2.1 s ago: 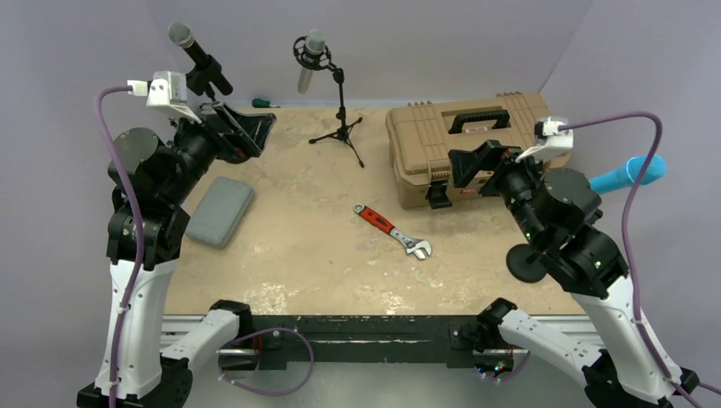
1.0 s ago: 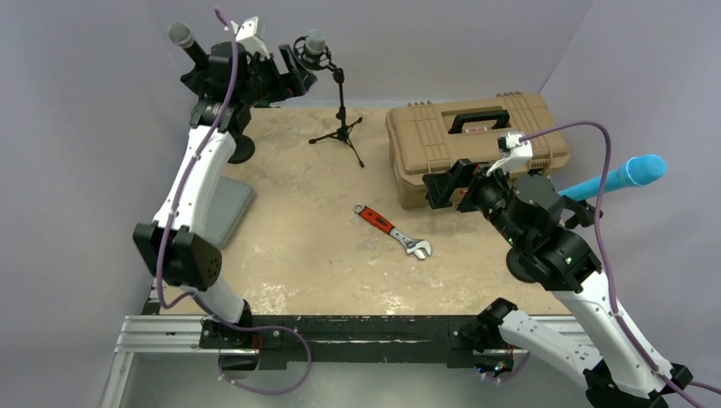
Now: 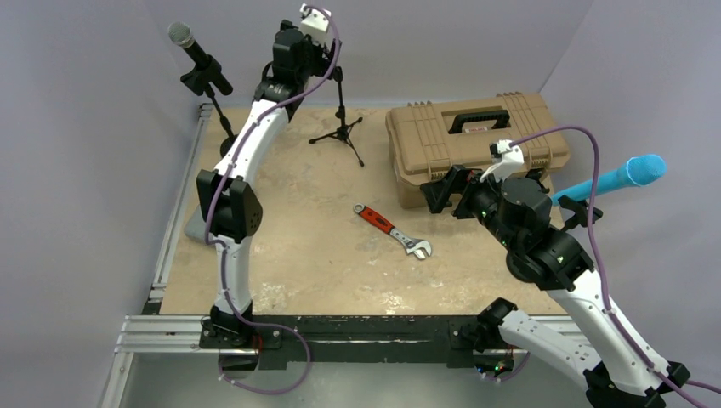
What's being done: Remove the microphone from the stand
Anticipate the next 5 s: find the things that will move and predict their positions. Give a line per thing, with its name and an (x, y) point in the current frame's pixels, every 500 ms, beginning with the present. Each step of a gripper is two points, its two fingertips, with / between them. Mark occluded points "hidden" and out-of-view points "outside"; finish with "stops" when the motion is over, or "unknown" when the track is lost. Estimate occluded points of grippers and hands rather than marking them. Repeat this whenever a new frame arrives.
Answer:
silver microphone: hidden hidden hidden hidden hidden (256, 81) (276, 208) (272, 256) (270, 261) stops
robot's left gripper: (299, 43)/(331, 56) (310, 37)/(327, 45) (315, 33)/(333, 42) (307, 20)/(326, 27) outside (233, 61)/(258, 64) (270, 185)/(288, 188) (268, 224)/(285, 226) (268, 232)/(285, 234) (271, 235)/(289, 238) (265, 229)/(297, 233)
robot's right gripper: (423, 184)/(456, 184) (420, 184)/(453, 184) (421, 185)/(454, 184) (421, 185)/(454, 184) (420, 185)/(452, 184) (415, 191)/(447, 190) (411, 197)/(442, 194) (410, 199)/(441, 196) stops

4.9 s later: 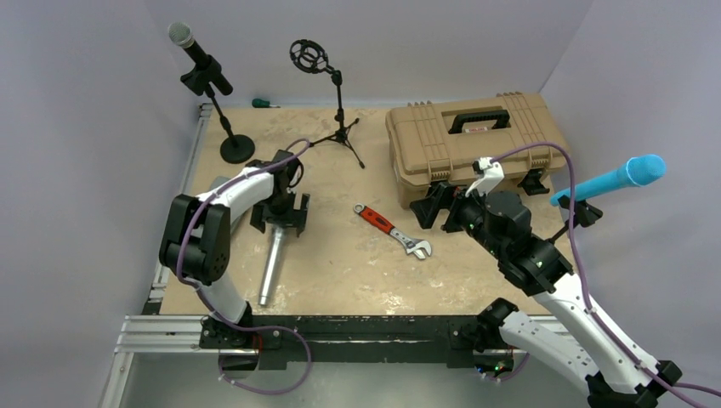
robot's left gripper: (265, 231)/(297, 235) (277, 190)/(310, 186) (327, 124)/(341, 104) (330, 107)/(340, 88) (320, 119)/(343, 115) (331, 126)/(346, 122) (333, 116)/(344, 113) (337, 121)/(346, 117) (340, 117)/(344, 115) (335, 111)/(337, 106) (342, 113)/(341, 108)

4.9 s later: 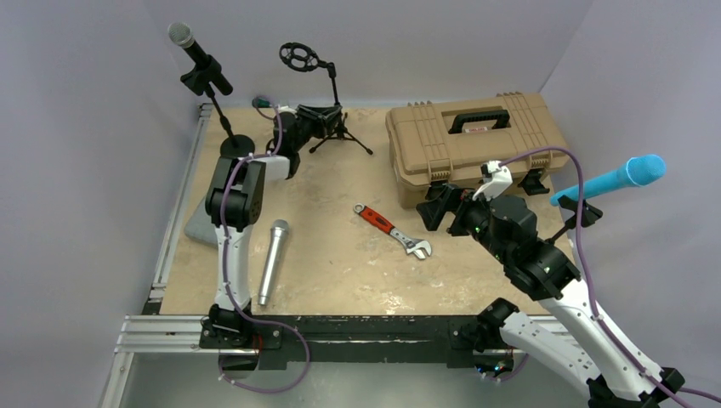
robot's left gripper: (340, 113)/(340, 108) (342, 116)/(342, 111) (335, 126)/(335, 121) (321, 145)/(327, 132) (324, 142)/(336, 133) (330, 137)/(338, 131) (330, 129)/(337, 125) (330, 126)/(335, 122) (333, 125)/(335, 122) (333, 119)/(332, 114) (337, 123)/(337, 118)

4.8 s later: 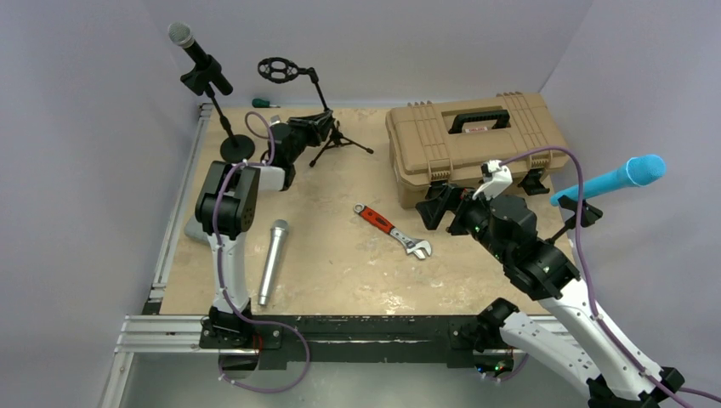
robot's left gripper: (334, 118)/(332, 114) (337, 132)/(338, 126) (325, 151)/(336, 135) (330, 139)/(348, 132) (329, 134)/(342, 130) (332, 135)/(340, 133) (330, 132)/(342, 130) (328, 131)/(339, 129) (333, 129)/(336, 127) (329, 130)/(331, 127) (333, 126)/(333, 122)

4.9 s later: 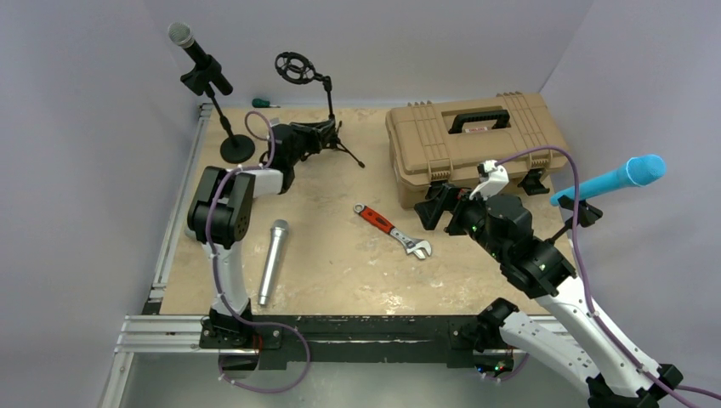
black tripod stand with shock mount: (322, 106) (321, 107) (321, 107) (321, 107) (322, 109) (323, 117) stops
robot's left gripper: (333, 127)/(333, 123) (334, 142)/(328, 124) (322, 154)/(330, 137) (315, 92)/(328, 89) (323, 73)/(330, 72) (322, 101)/(330, 100) (315, 111)/(339, 109) (273, 128)/(294, 118) (201, 119)/(225, 99) (168, 70)/(197, 52) (176, 50)/(202, 40)

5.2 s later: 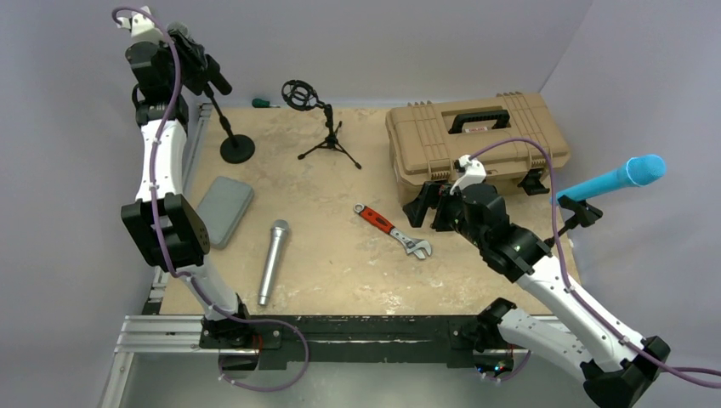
black microphone with grey head: (201, 59) (206, 64) (247, 79) (287, 124) (305, 149) (308, 166) (301, 174) (301, 175) (304, 172) (328, 157) (335, 167)
black round-base microphone stand: (223, 117) (230, 122) (269, 141) (303, 187) (310, 205) (313, 215) (312, 217) hidden (321, 216) (341, 204) (342, 219)
robot's left gripper: (187, 51)/(200, 46) (194, 56)/(206, 53) (235, 67)/(247, 65) (279, 113)/(291, 114) (306, 143)/(316, 148) (293, 143)/(321, 164) (213, 145)/(258, 153) (177, 167)/(223, 157) (187, 166)/(229, 155) (251, 170)/(285, 179) (314, 177)/(336, 204)
robot's right gripper: (405, 207)/(436, 206) (403, 206)/(435, 206) (402, 206)/(434, 204) (401, 205)/(432, 202) (393, 190)/(422, 178) (348, 177)/(381, 162) (297, 183)/(342, 170) (282, 172)/(324, 160) (301, 159)/(313, 153) (325, 145)/(336, 136) (328, 160)/(337, 149)

